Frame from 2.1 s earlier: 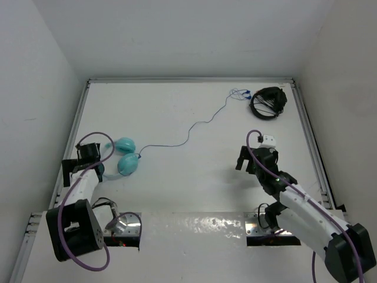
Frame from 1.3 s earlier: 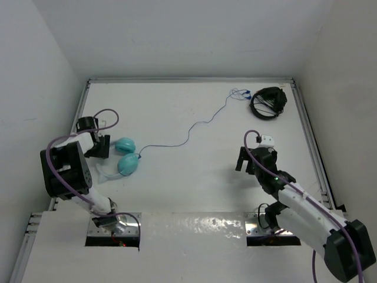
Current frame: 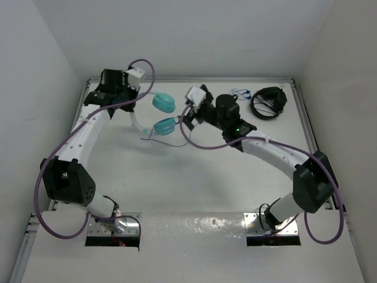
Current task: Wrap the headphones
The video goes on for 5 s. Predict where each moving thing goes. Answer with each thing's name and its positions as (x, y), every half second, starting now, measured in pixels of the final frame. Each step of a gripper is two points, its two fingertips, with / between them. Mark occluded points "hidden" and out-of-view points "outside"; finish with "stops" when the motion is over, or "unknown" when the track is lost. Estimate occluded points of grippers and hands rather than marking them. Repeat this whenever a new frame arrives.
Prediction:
teal headphones with blue cable: (154, 114) (159, 118) (160, 119) (162, 120) (164, 119) (165, 119) (165, 120) (158, 112) (149, 97) (149, 92) (154, 93)
robot's left gripper: (133, 104)/(135, 104) (140, 106)/(141, 106) (141, 107)/(143, 107) (136, 107)/(144, 110) (136, 111)/(148, 116) (140, 114)/(149, 118) (145, 111)/(154, 115) (149, 114)/(151, 115) (128, 88)/(129, 88) (129, 87)/(131, 87) (133, 89)/(135, 89)
robot's right gripper: (178, 115)/(191, 95) (168, 119)/(176, 97) (168, 107)/(171, 99) (169, 111)/(174, 103) (172, 112)/(177, 104) (175, 108)/(181, 101) (176, 108)/(183, 101) (177, 111)/(185, 101) (198, 109)/(207, 88) (196, 131)/(199, 116) (198, 118)/(198, 118)

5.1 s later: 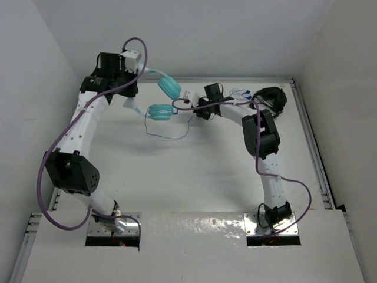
teal headphones with blue cable: (156, 94) (164, 140) (175, 145) (174, 101) (169, 83) (168, 81) (167, 79) (164, 77) (161, 75) (160, 73) (159, 72)
robot's left gripper: (138, 91)/(139, 91) (144, 128)/(145, 129) (156, 134)/(157, 135) (158, 95)/(160, 95) (151, 88)/(153, 88) (156, 107)/(157, 106) (153, 89)/(154, 88) (141, 77)/(142, 77) (139, 67)/(141, 67) (143, 68)/(144, 68) (137, 64)/(139, 65)
robot's right gripper: (198, 116)/(198, 115) (232, 72)/(233, 72) (225, 61)/(226, 61) (189, 78)/(189, 77) (163, 118)/(163, 117) (158, 97)/(158, 97) (167, 124)/(167, 123) (174, 144)/(182, 127) (175, 144)/(180, 126) (165, 127)/(168, 121) (187, 120)/(187, 120)

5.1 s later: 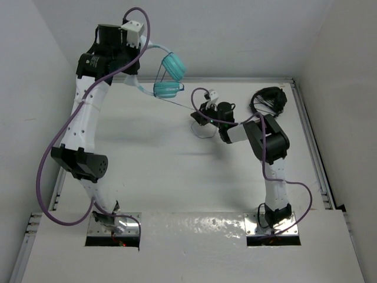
teal headphones with blue cable: (159, 72) (175, 136) (180, 126) (177, 105) (172, 86) (171, 70) (170, 68) (170, 70) (175, 88) (184, 127) (185, 123)
robot's left gripper: (138, 65)/(140, 66) (164, 122)/(165, 124) (160, 116)/(161, 118) (159, 97)/(161, 97) (151, 89)/(153, 89) (148, 62)/(150, 63) (149, 67)/(151, 67) (149, 67)/(151, 67) (154, 72)/(156, 73) (168, 117)/(169, 118) (162, 109)/(163, 110)
robot's right gripper: (191, 115)/(191, 115) (190, 88)/(191, 88) (193, 101)/(193, 100) (180, 103)/(180, 102) (154, 123)/(165, 112) (185, 141)/(191, 121) (179, 140)/(184, 121) (172, 140)/(180, 123) (177, 115)/(177, 115) (195, 92)/(195, 92) (204, 102)/(204, 102)

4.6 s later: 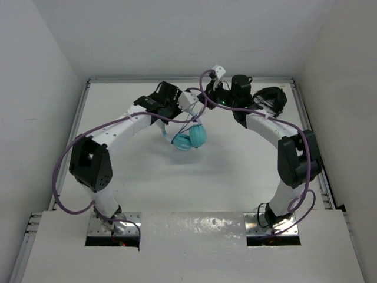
teal headphones with blue cable: (185, 132) (185, 120) (181, 100) (180, 96) (180, 97) (177, 107) (176, 112) (178, 114) (197, 120) (239, 134) (275, 153)
robot's left gripper: (168, 115)/(169, 116) (161, 105)/(162, 106) (162, 90)/(164, 91) (163, 95)/(165, 95) (160, 96)/(162, 97) (158, 104)/(159, 105) (158, 109)/(159, 109) (158, 109)/(159, 110) (158, 100)/(174, 109) (155, 87)/(171, 97) (151, 93)/(167, 105)
robot's right gripper: (197, 97)/(197, 96) (204, 100)/(204, 100) (177, 105)/(177, 105) (172, 118)/(175, 118) (179, 130)/(189, 125) (191, 123)/(206, 109) (181, 112)/(196, 100) (184, 111)/(192, 105) (199, 117)/(207, 116) (254, 142)/(264, 146) (283, 162)/(290, 170)

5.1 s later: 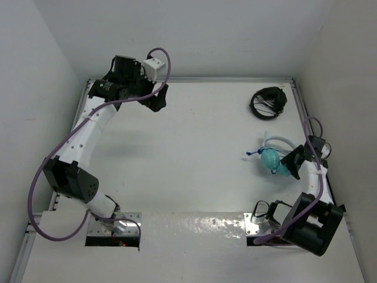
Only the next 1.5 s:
teal headphones with blue cable: (278, 155) (282, 166) stops
robot's left gripper: (150, 92)/(166, 104) (142, 100)/(159, 112) (128, 124)/(146, 132) (126, 122)/(145, 130)
robot's right gripper: (284, 164)/(291, 172) (304, 142)/(318, 162) (296, 153)/(312, 172) (296, 161)/(313, 181)

